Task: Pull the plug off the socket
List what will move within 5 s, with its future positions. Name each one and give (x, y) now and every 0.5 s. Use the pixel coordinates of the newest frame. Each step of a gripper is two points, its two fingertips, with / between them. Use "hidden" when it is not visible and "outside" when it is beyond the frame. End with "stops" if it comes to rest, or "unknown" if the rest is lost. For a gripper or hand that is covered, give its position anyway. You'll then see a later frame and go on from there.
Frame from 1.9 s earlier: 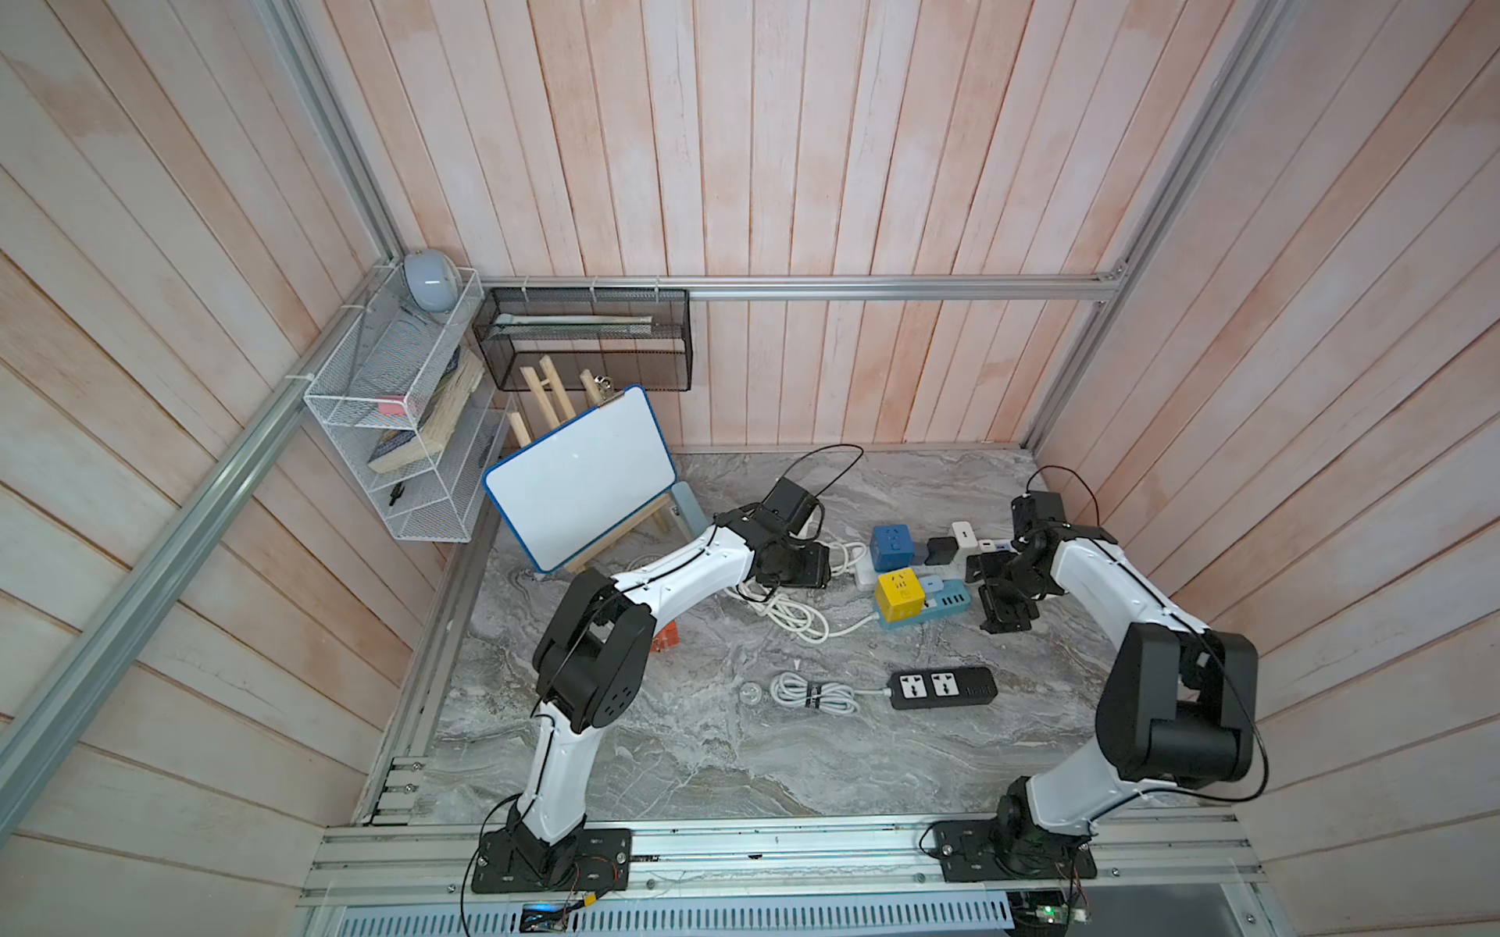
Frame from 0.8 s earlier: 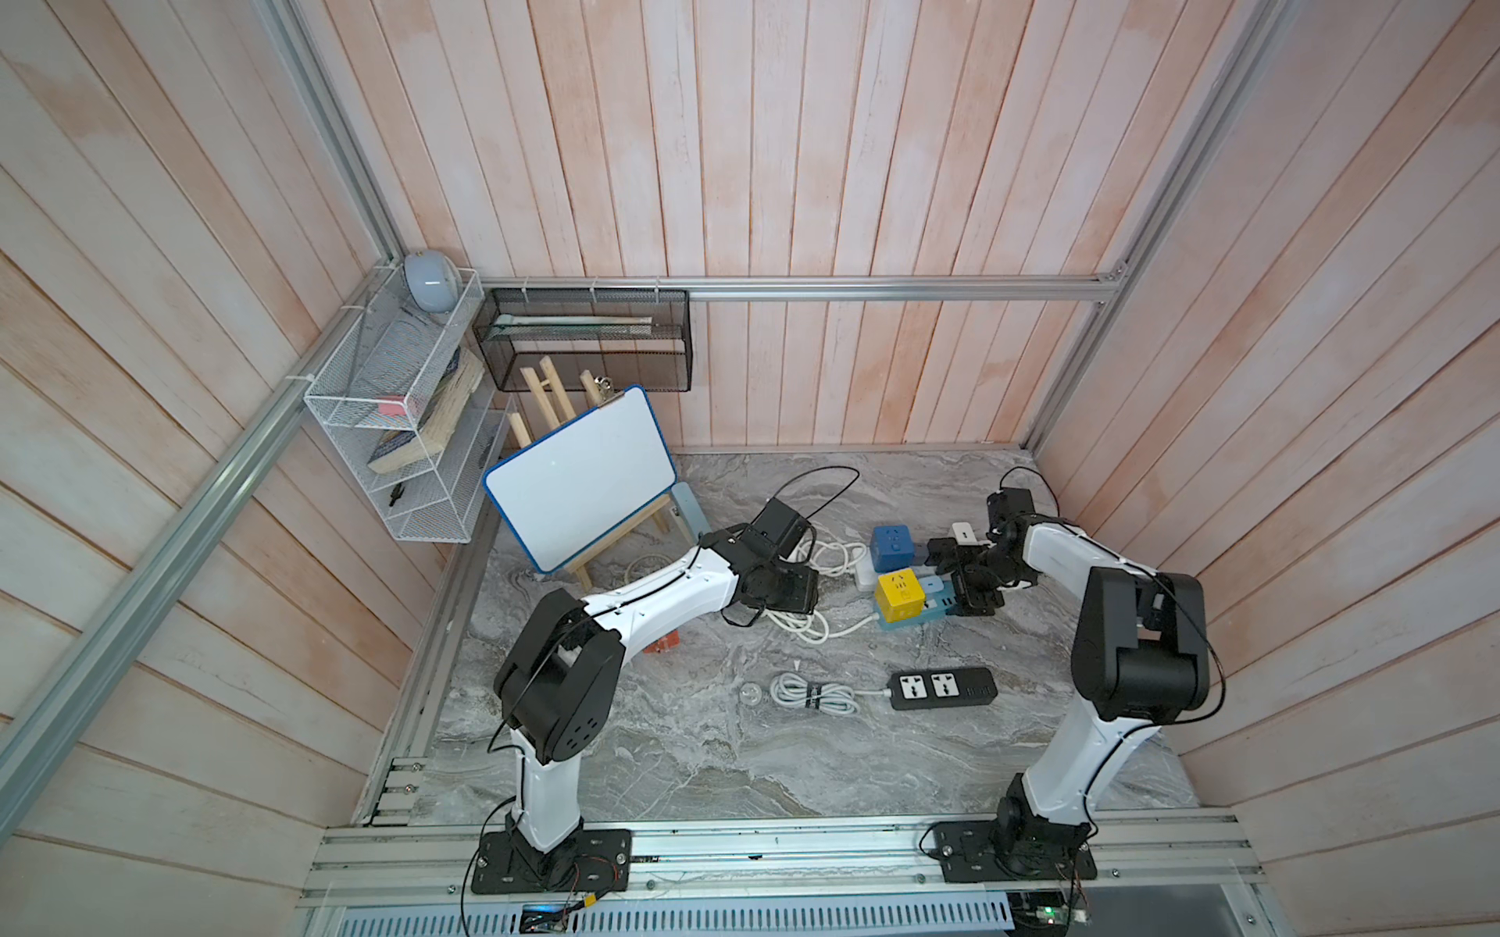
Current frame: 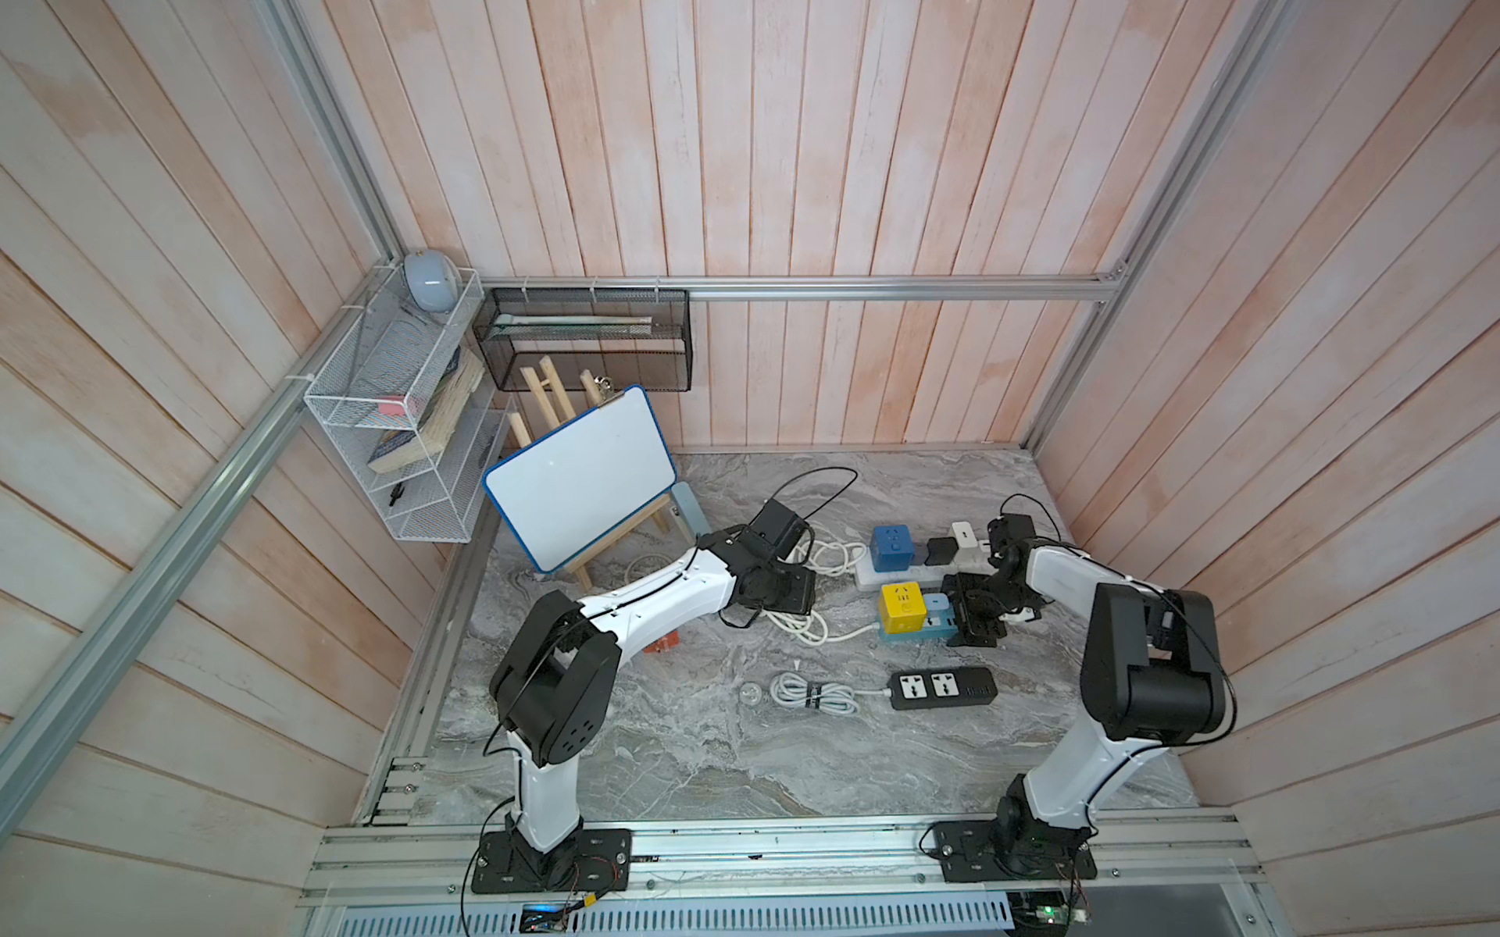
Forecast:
yellow cube adapter: (902, 607) (902, 608) (900, 611) (875, 617) (861, 621) (858, 621) (860, 621) stops
teal power strip: (928, 623) (928, 623) (926, 623) (898, 625) (884, 629) stops
small light blue plug: (935, 604) (935, 606) (933, 609) (907, 610) (891, 612) stops
robot's left gripper: (778, 596)/(813, 600) (777, 594)/(815, 602) (760, 578)/(811, 594) (785, 574)/(830, 605) (817, 592)/(851, 638) (842, 595)/(870, 645) (846, 603)/(869, 645) (852, 610)/(868, 642) stops
robot's right gripper: (941, 603)/(950, 643) (941, 606)/(948, 637) (937, 606)/(945, 633) (907, 607)/(918, 633) (890, 609)/(903, 635) (889, 609)/(901, 635) (887, 611)/(900, 637) (888, 612)/(901, 638) stops

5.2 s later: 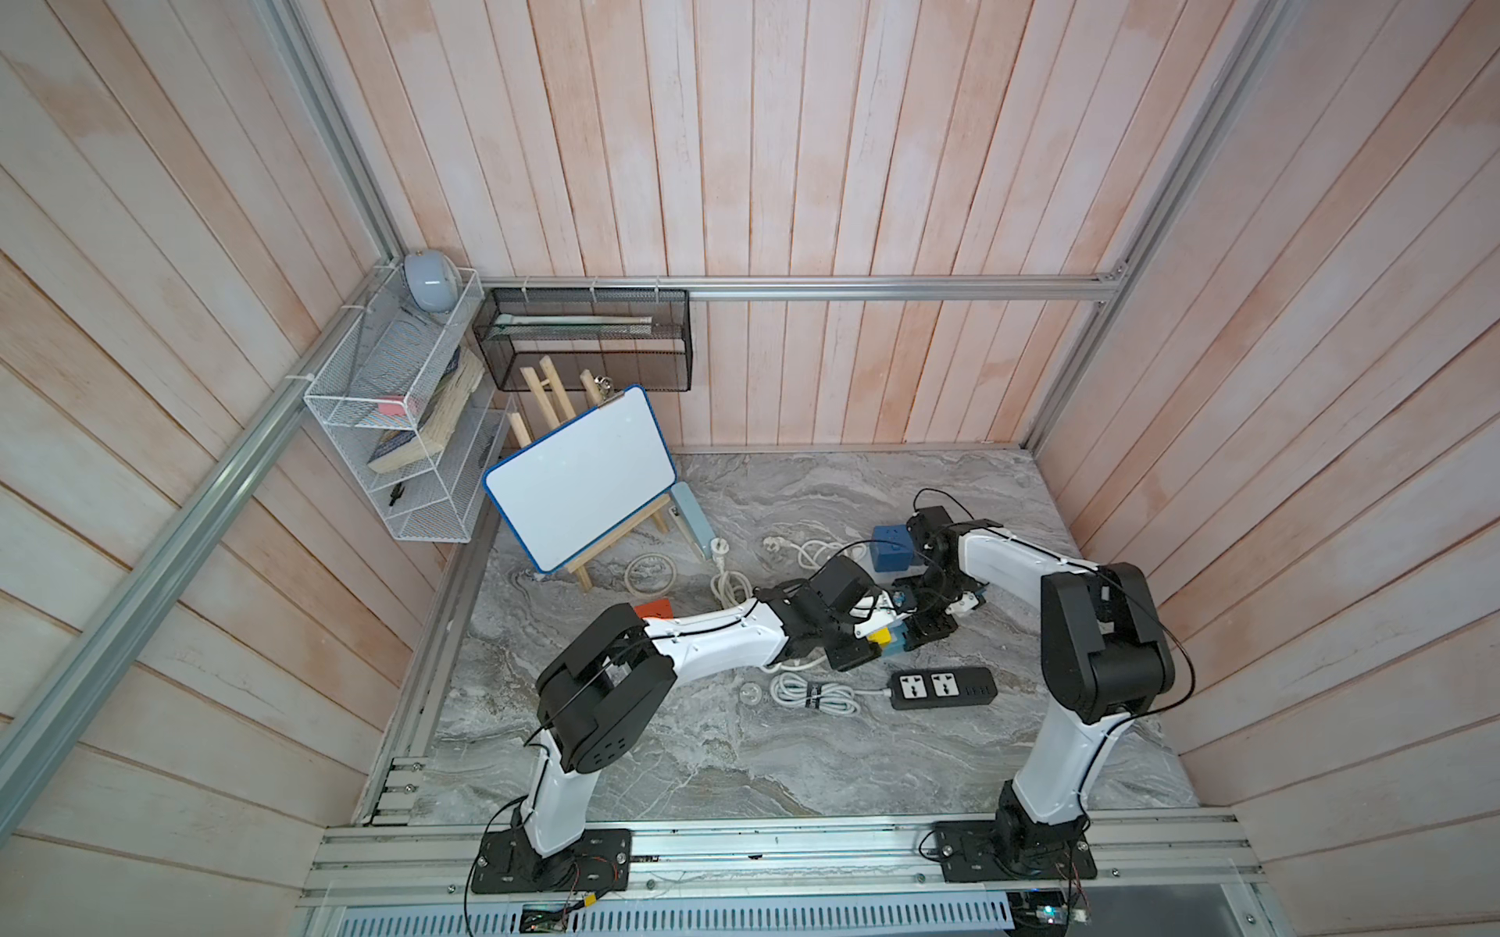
yellow cube adapter: (870, 630) (865, 616) (815, 609) (751, 650) (714, 666) (689, 671) (689, 663) stops
robot's left gripper: (862, 615)/(877, 651) (856, 602)/(874, 635) (804, 599)/(831, 624) (736, 639)/(770, 652) (681, 671)/(717, 683) (674, 664)/(708, 680) (668, 661)/(710, 681) (670, 652)/(714, 674) (703, 589)/(749, 607) (783, 561)/(826, 587) (851, 574)/(878, 611)

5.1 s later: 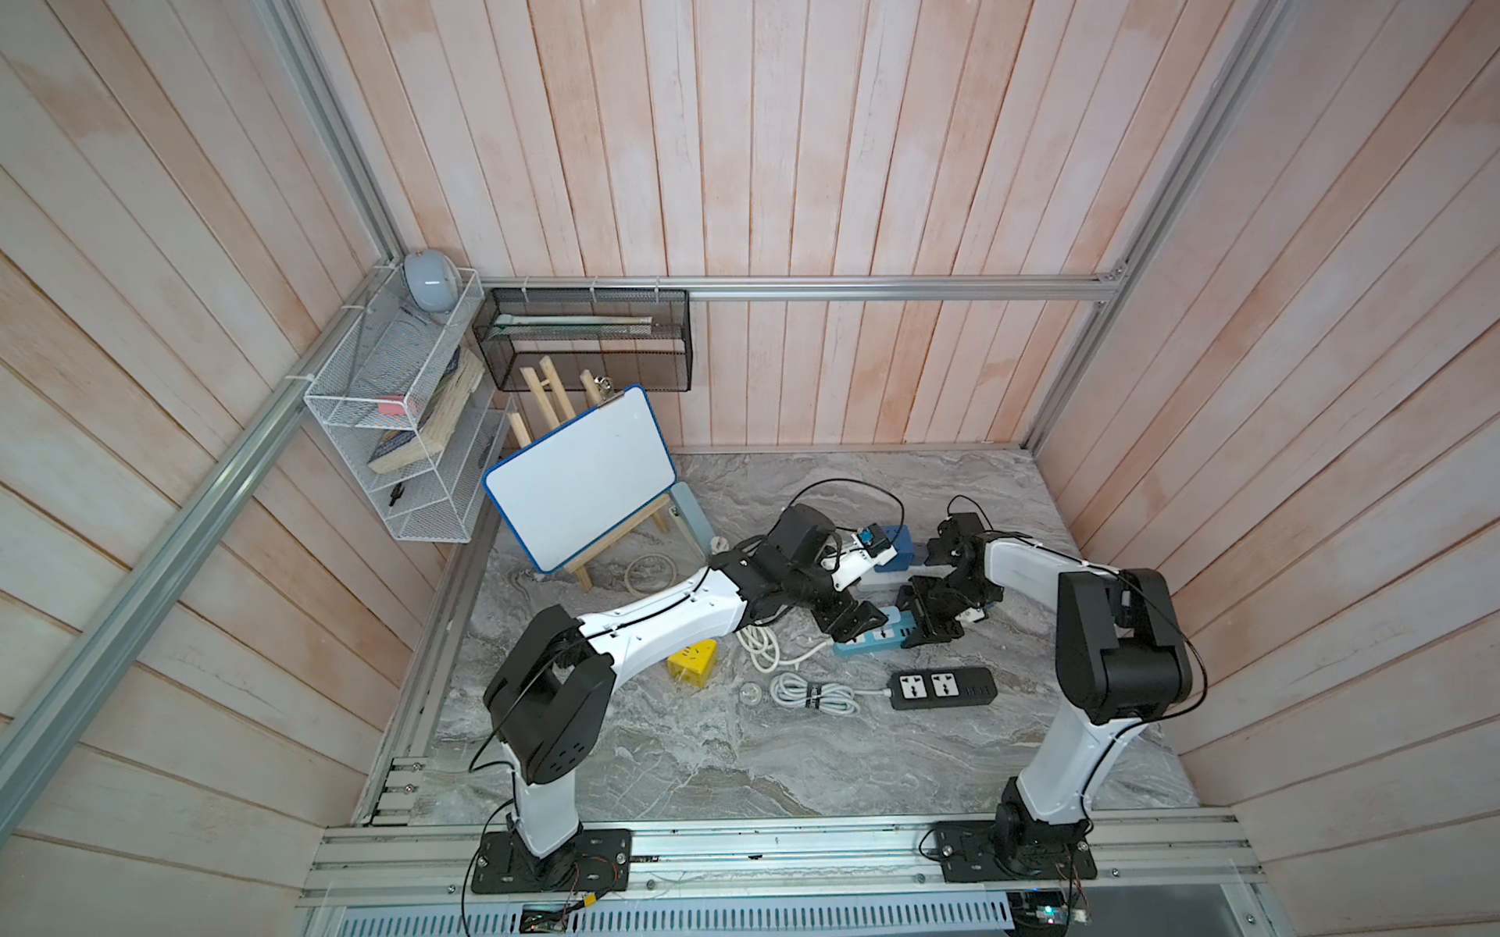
small light blue plug: (886, 621) (886, 621) (886, 621) (886, 621) (886, 621) (886, 621) (886, 621) (886, 619) (886, 610) (888, 588) (805, 610)
robot's left gripper: (859, 580)/(883, 621) (863, 598)/(884, 639) (877, 596)/(894, 632) (878, 598)/(891, 627) (880, 604)/(891, 629) (882, 610)/(889, 626) (882, 610)/(889, 625) (882, 609)/(890, 624) (890, 592)/(898, 607) (881, 573)/(891, 588) (802, 574)/(817, 581)

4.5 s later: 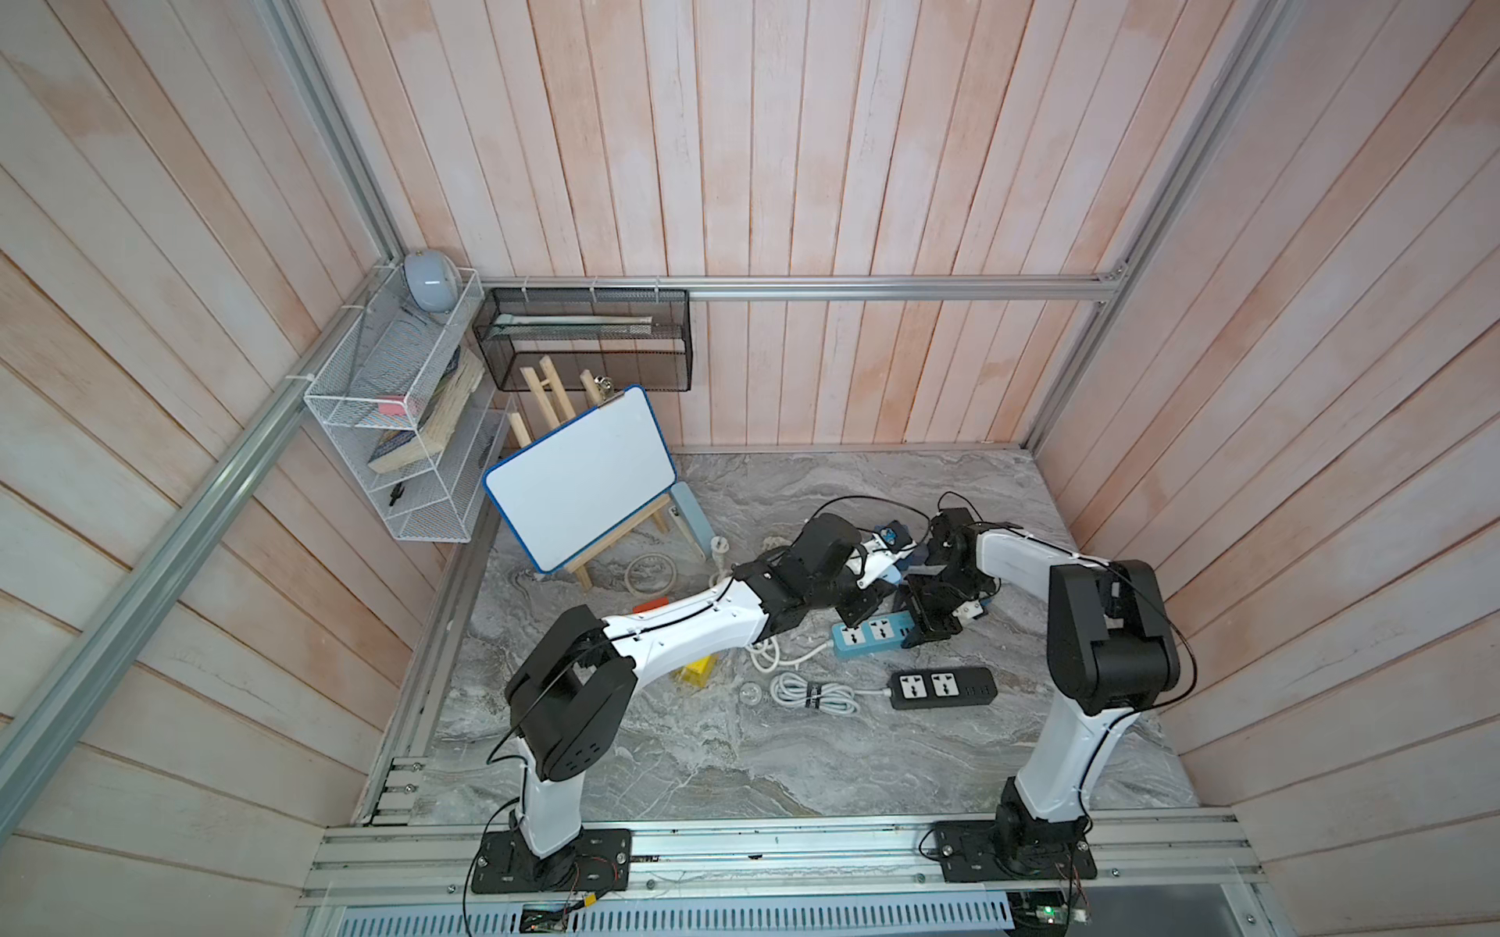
teal power strip: (879, 632) (879, 632) (879, 632) (879, 632) (879, 632) (879, 632) (879, 632) (911, 644) (946, 656) stops
small light blue plug: (888, 588) (805, 610) (729, 655) (671, 685) (647, 684) (647, 677) (649, 670) stops
robot's left gripper: (881, 573)/(891, 588) (802, 574)/(817, 581) (725, 645)/(741, 645) (656, 686)/(673, 681) (643, 684)/(660, 678) (637, 679)/(664, 671) (628, 681)/(663, 670) (620, 635)/(657, 624) (650, 583)/(686, 573) (715, 541)/(754, 536) (789, 535)/(820, 536)
robot's right gripper: (894, 619)/(904, 644) (894, 618)/(904, 644) (894, 618)/(904, 644) (894, 618)/(904, 644) (894, 618)/(904, 644) (894, 618)/(904, 644) (894, 618)/(904, 644) (918, 625)/(928, 652) (965, 645)/(975, 672) (979, 643)/(992, 676) (986, 610)/(1003, 642)

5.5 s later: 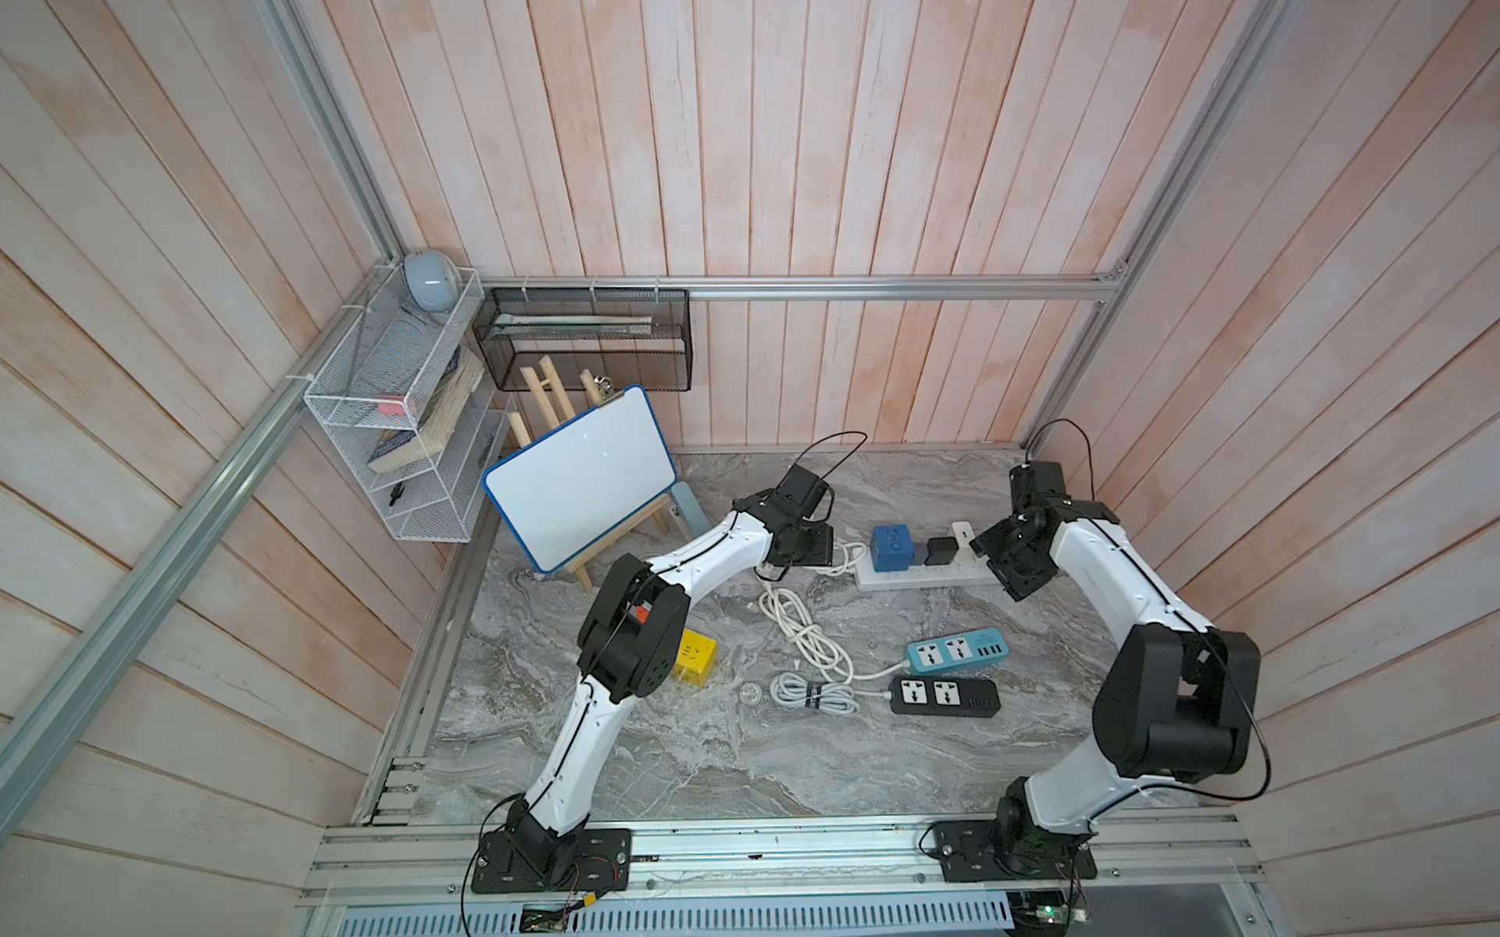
white power strip: (935, 567) (935, 567) (935, 567) (935, 567) (908, 573) (879, 580) (867, 583) (866, 586) (862, 593) (859, 601) (858, 610)
blue cube adapter: (891, 546) (891, 546) (891, 546) (891, 547) (863, 562) (831, 574) (818, 576) (816, 578) (812, 584) (807, 589) (804, 598)
small black plug: (940, 550) (940, 550) (940, 550) (940, 550) (910, 556) (878, 563) (865, 567) (864, 570) (861, 578) (858, 586) (855, 596)
small white plug: (963, 536) (963, 536) (963, 536) (963, 536) (931, 539) (898, 545) (886, 548) (885, 552) (883, 561) (882, 570) (879, 580)
robot's left gripper: (800, 553)/(831, 553) (808, 546)/(832, 547) (807, 553)/(832, 557) (811, 558)/(813, 558) (785, 587)/(787, 588) (740, 610)/(742, 610) (720, 601)/(738, 606) (718, 585)/(751, 593) (710, 553)/(768, 556) (701, 544)/(752, 526) (759, 551)/(810, 553)
robot's right gripper: (982, 554)/(1007, 585) (976, 558)/(1002, 588) (975, 560)/(1001, 590) (973, 560)/(998, 590) (979, 556)/(1003, 586) (979, 533)/(1006, 576) (925, 549)/(945, 593) (914, 536)/(931, 582) (908, 545)/(925, 585) (910, 568)/(923, 609) (912, 584)/(922, 627)

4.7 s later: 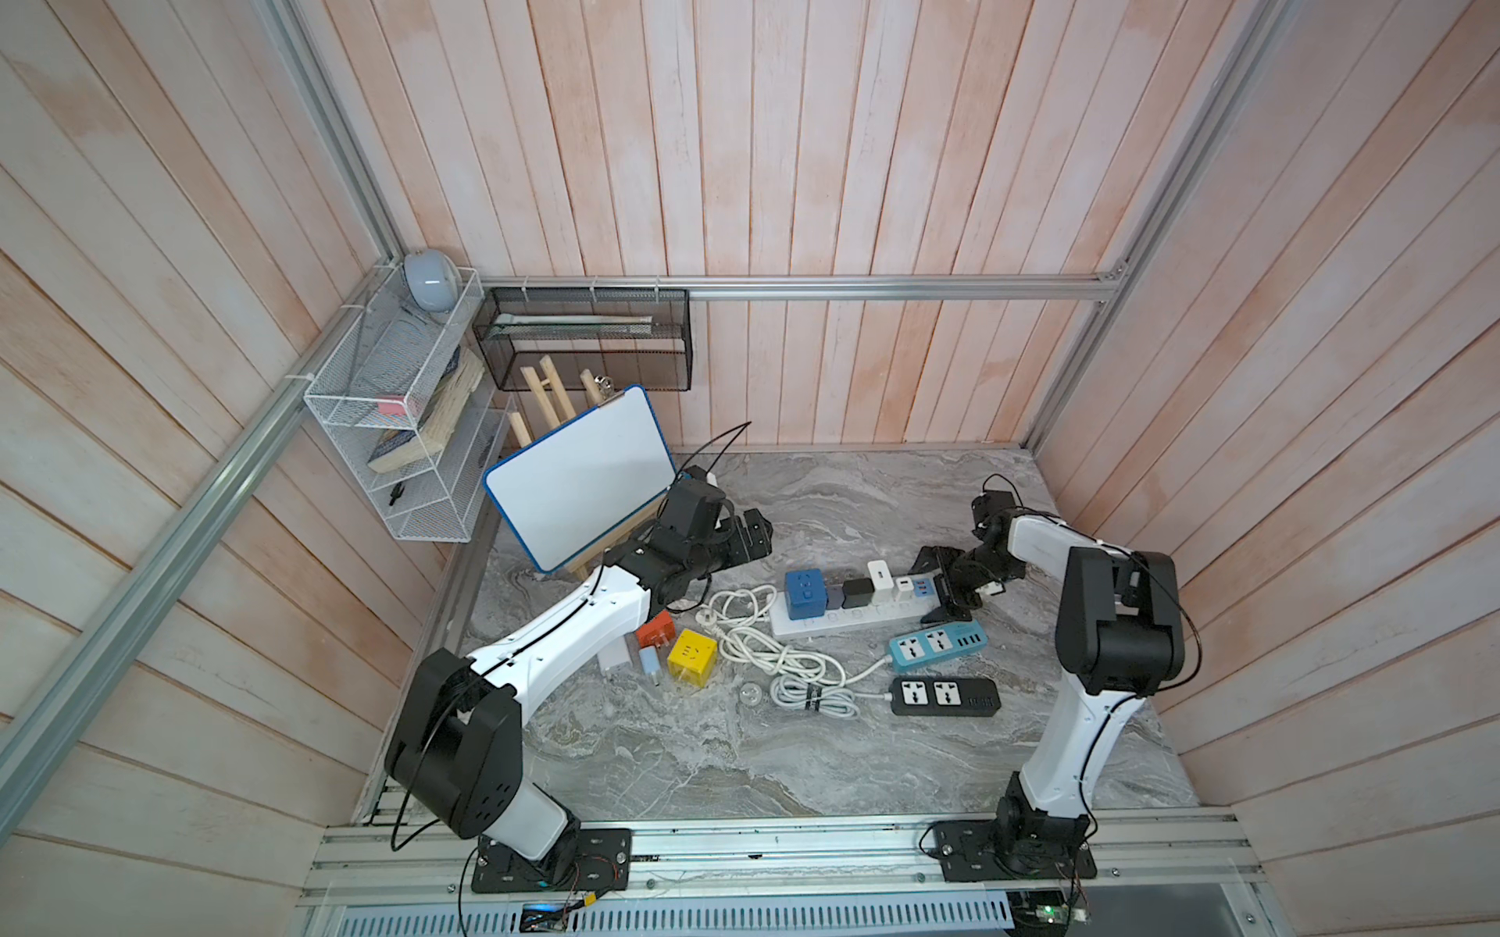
robot's left gripper: (719, 545)/(770, 529) (778, 562)/(824, 580) (797, 579)/(826, 624) (792, 580)/(810, 631) (804, 578)/(818, 629) (811, 589)/(821, 629) (813, 593)/(821, 625) stops

